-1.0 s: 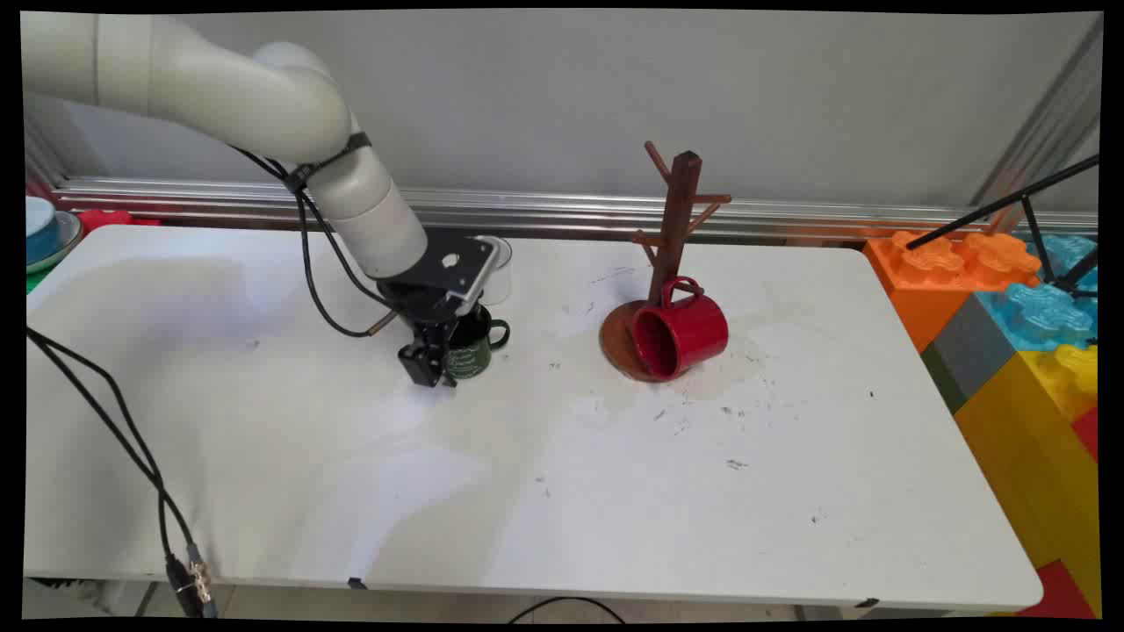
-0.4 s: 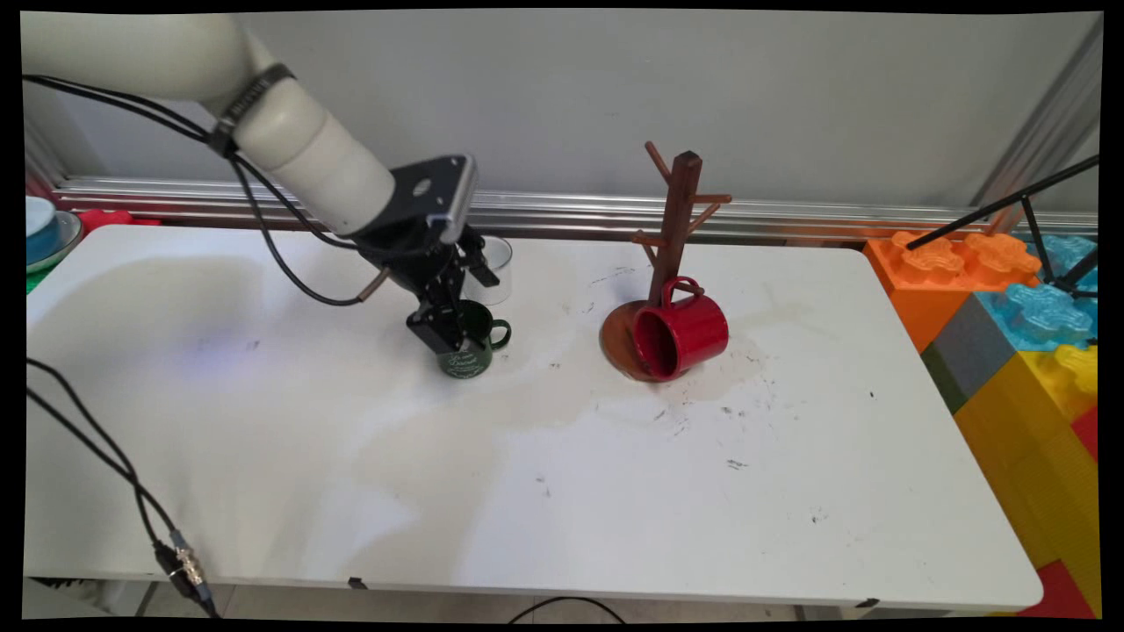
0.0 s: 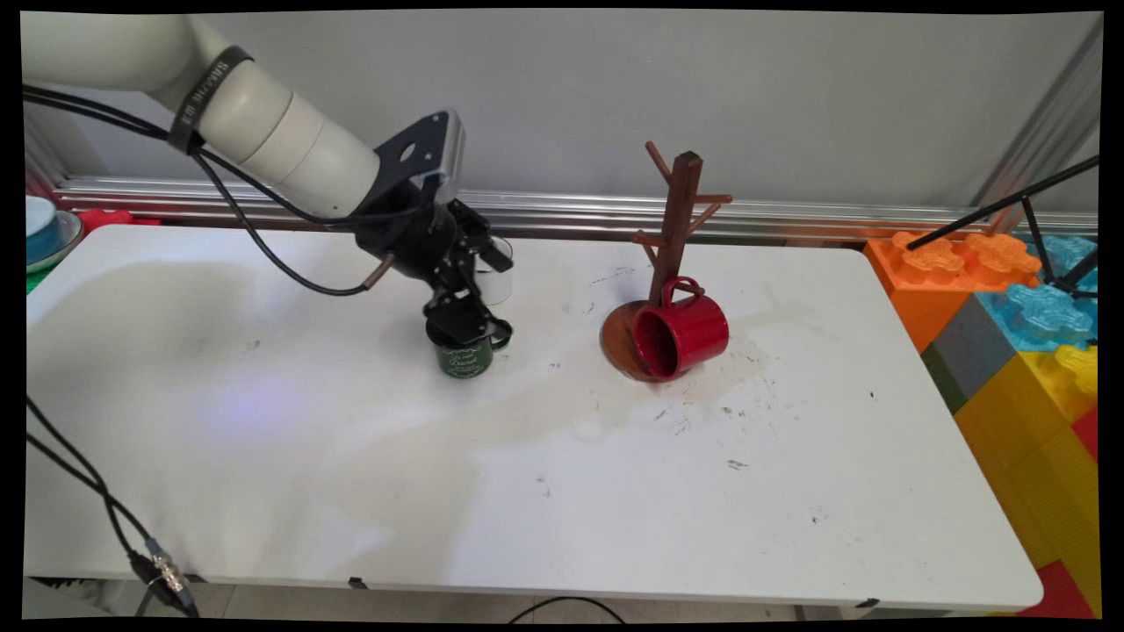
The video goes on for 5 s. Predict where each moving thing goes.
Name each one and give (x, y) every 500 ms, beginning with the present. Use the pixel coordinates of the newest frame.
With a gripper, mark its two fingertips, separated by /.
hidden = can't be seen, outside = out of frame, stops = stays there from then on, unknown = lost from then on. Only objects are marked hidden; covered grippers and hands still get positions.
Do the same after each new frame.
black robot gripper: (504, 335)/(511, 265) (576, 321)/(554, 261) (632, 335)/(597, 286) (673, 357)/(634, 313) (701, 364)/(662, 325) (717, 369)/(677, 330) (726, 367)/(685, 329) (733, 364)/(693, 329) (722, 351)/(708, 339) (723, 351)/(712, 342) (731, 355)/(721, 346)

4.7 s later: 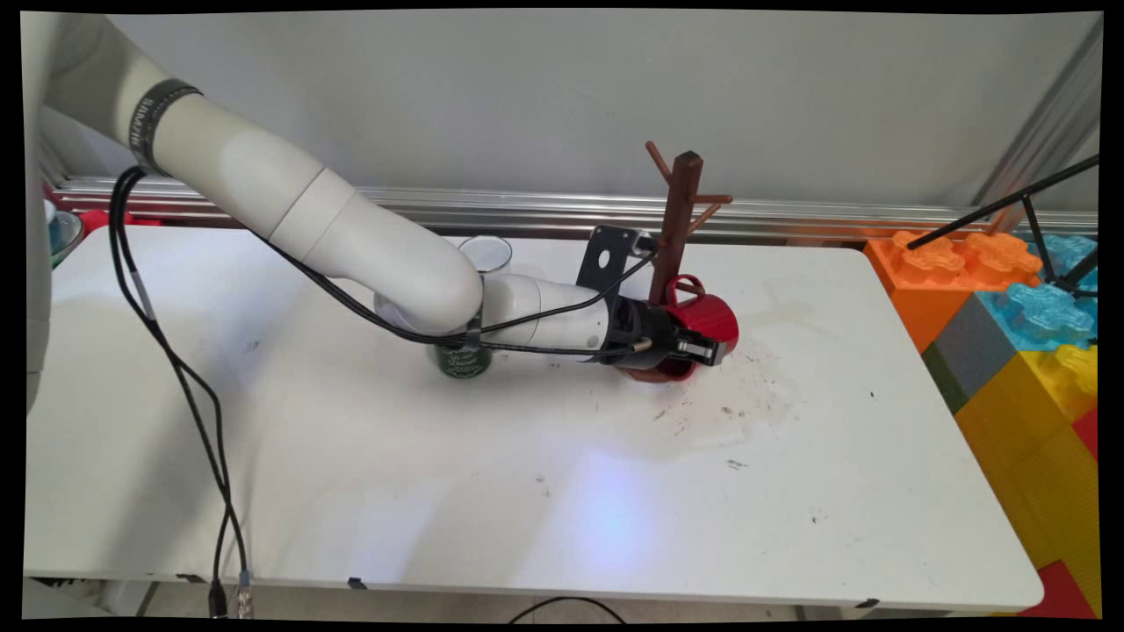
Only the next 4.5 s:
red mug: (692, 330) (706, 334) (720, 337) (698, 338) (676, 338) (651, 339) (586, 346) (532, 371) (508, 391) (508, 403)
black robot gripper: (724, 351)/(713, 342) (735, 356)/(724, 348) (746, 362)/(736, 353) (720, 367)/(711, 358) (694, 372)/(686, 362) (665, 377)/(658, 367) (590, 384)/(587, 373) (527, 410)/(527, 399) (496, 431)/(499, 419) (492, 441)/(495, 428)

